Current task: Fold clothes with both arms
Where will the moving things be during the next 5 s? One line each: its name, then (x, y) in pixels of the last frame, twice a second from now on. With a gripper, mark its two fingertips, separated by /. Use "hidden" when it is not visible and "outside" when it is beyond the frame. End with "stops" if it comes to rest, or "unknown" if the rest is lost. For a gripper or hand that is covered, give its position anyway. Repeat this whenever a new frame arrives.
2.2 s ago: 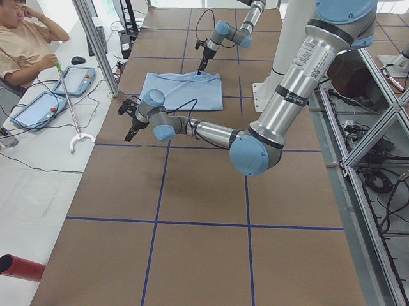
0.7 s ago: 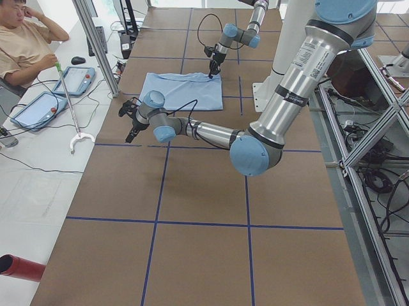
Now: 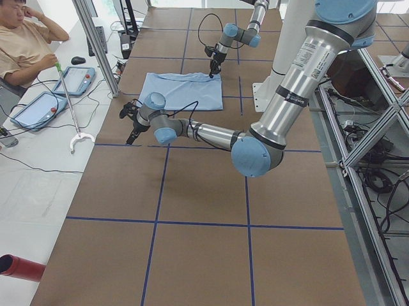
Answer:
robot's left gripper: (129, 143)/(138, 131) (129, 143)/(138, 131) (129, 142)/(138, 130) (129, 142)/(138, 130) (136, 138)/(144, 125) (175, 124)/(180, 109) (210, 112)/(210, 98) (222, 105)/(220, 95) (221, 106)/(219, 97) stops
robot's right gripper: (211, 79)/(210, 77) (211, 79)/(211, 78) (212, 74)/(212, 74) (216, 71)/(216, 71) (215, 72)/(214, 68) (210, 64)/(211, 62) (205, 62)/(207, 59) stops

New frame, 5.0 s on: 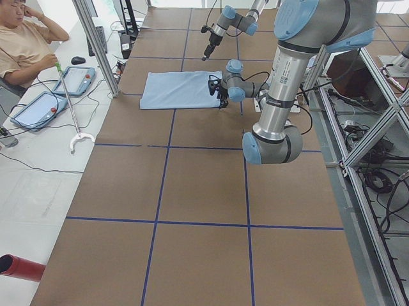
robot's left gripper: (220, 108)/(218, 99) (221, 108)/(219, 99) (222, 107)/(220, 99) (222, 107)/(220, 100) (223, 107)/(222, 100) (222, 102)/(222, 102) (222, 101)/(222, 101) (219, 101)/(219, 101) stops
robot's right gripper: (203, 62)/(206, 59) (203, 62)/(206, 59) (203, 62)/(206, 59) (203, 62)/(206, 59) (203, 62)/(206, 59) (203, 62)/(207, 59) (203, 63)/(209, 60) (207, 68)/(212, 64) (211, 74)/(216, 69) (213, 76)/(219, 72) (212, 80)/(218, 76)

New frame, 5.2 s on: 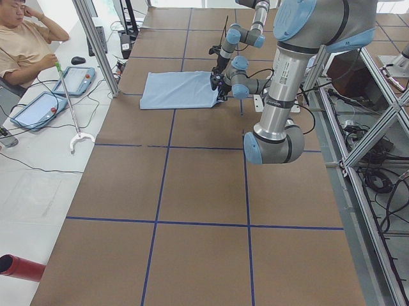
light blue garment: (183, 90) (183, 90) (183, 90) (183, 90) (183, 90) (188, 88) (193, 85) (195, 86) (196, 87) stops
robot's left gripper: (217, 99)/(217, 99) (217, 99)/(217, 99) (217, 99)/(217, 99) (217, 98)/(217, 98) (218, 98)/(218, 98) (219, 94)/(219, 94) (227, 82)/(227, 82) (234, 76)/(234, 76) (217, 78)/(217, 78) (195, 83)/(195, 83) (187, 91)/(187, 90)
robot's right gripper: (212, 80)/(218, 76) (213, 80)/(219, 76) (213, 80)/(219, 77) (213, 80)/(218, 78) (214, 79)/(215, 79) (214, 75)/(215, 75) (222, 60)/(222, 60) (228, 53)/(229, 53) (219, 58)/(219, 57) (205, 65)/(205, 64) (194, 68)/(194, 68)

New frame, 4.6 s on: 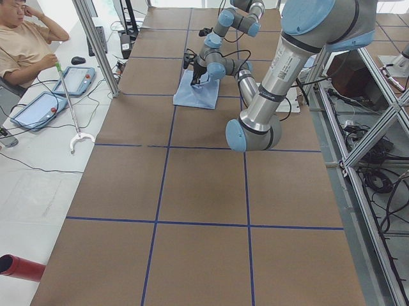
robot's left gripper: (193, 84)/(193, 84) (187, 91)/(187, 91) (186, 93)/(186, 93) (185, 96)/(185, 94) (185, 99)/(187, 88) stops
robot's right gripper: (204, 65)/(204, 65) (193, 68)/(194, 68) (190, 71)/(190, 71) (186, 71)/(190, 68) (192, 76)/(198, 70) (204, 85)/(205, 76) (201, 87)/(202, 78) (190, 83)/(191, 73) (167, 77)/(170, 68) (157, 67)/(161, 59) (158, 65)/(162, 58)

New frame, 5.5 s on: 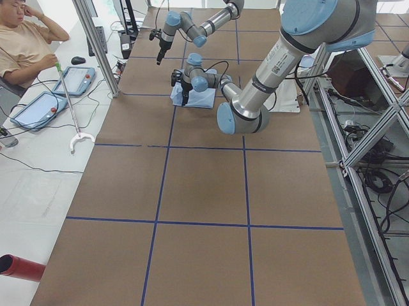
robot's left gripper: (183, 105)/(183, 95) (169, 108)/(170, 98) (162, 113)/(164, 103) (161, 106)/(164, 95) (177, 91)/(182, 80) (177, 100)/(185, 90) (168, 140)/(177, 126) (176, 196)/(186, 177) (198, 227)/(205, 203) (196, 227)/(201, 203) (189, 228)/(196, 205)
robot's right gripper: (158, 65)/(162, 58) (159, 65)/(163, 58) (160, 66)/(163, 59) (166, 63)/(169, 56) (176, 40)/(177, 34) (190, 14)/(188, 9) (202, 8)/(201, 3) (210, 9)/(210, 4) (213, 9)/(214, 4) stops

